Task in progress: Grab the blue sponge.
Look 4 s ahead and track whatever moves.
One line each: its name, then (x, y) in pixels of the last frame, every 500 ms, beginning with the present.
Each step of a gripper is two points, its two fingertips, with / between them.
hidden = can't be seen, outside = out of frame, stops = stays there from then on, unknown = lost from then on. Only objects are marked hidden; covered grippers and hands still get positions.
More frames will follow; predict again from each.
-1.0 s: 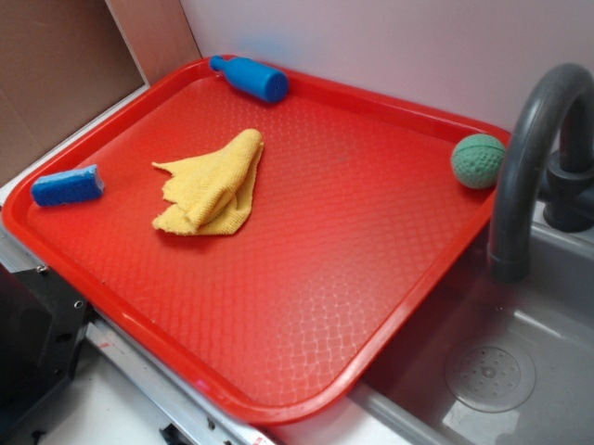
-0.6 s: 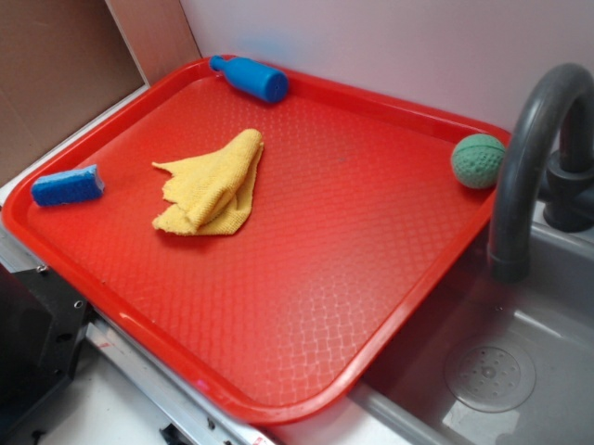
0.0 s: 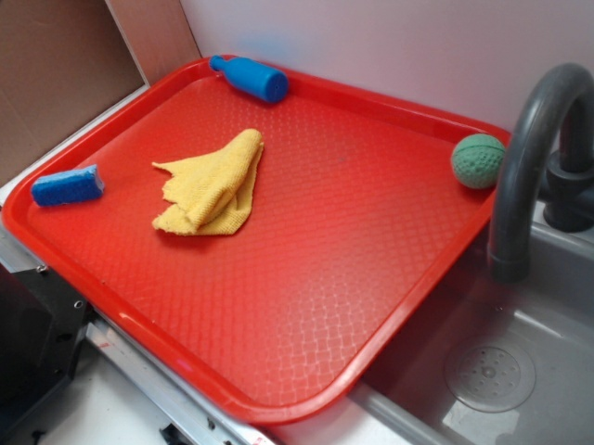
blue sponge: (68, 186) (68, 186) (68, 186) (68, 186) (68, 186) (68, 177) (66, 135) (65, 93) (61, 8)
robot's right gripper: outside (27, 67)/(20, 109) (73, 102)/(65, 140) (80, 138)/(68, 176) (88, 170)/(77, 208) (99, 177)/(88, 210) (99, 184)/(92, 206) (89, 110)/(97, 126) (90, 13)/(105, 22)

